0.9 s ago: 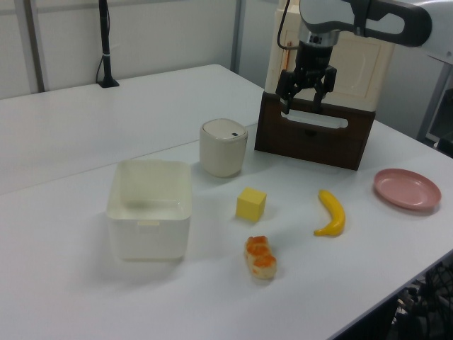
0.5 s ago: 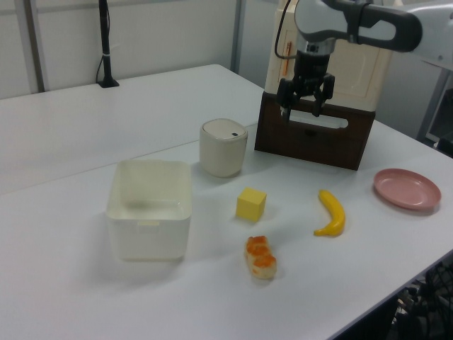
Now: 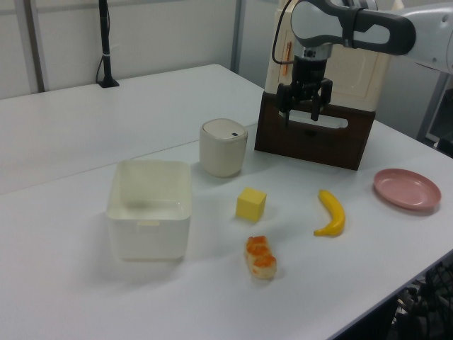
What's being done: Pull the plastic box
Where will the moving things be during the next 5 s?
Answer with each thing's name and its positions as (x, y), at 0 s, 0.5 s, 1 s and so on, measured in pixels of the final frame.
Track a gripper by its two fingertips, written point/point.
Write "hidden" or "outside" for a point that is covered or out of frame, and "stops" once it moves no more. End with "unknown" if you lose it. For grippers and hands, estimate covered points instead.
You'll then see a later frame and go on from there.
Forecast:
white plastic box: (150, 209) (150, 209) (150, 209) (150, 209) (150, 209) (150, 209) (150, 209) (150, 209) (165, 207) (184, 205) (190, 204)
gripper: (314, 120)/(286, 125) (312, 121)/(284, 126) (312, 110)/(284, 115) (298, 113)/(272, 120) (253, 123)/(241, 137) (201, 150)/(195, 169) (180, 171)/(175, 192) (181, 182)/(178, 203) (192, 179)/(193, 201) (218, 167)/(223, 186) (207, 153)/(201, 172)

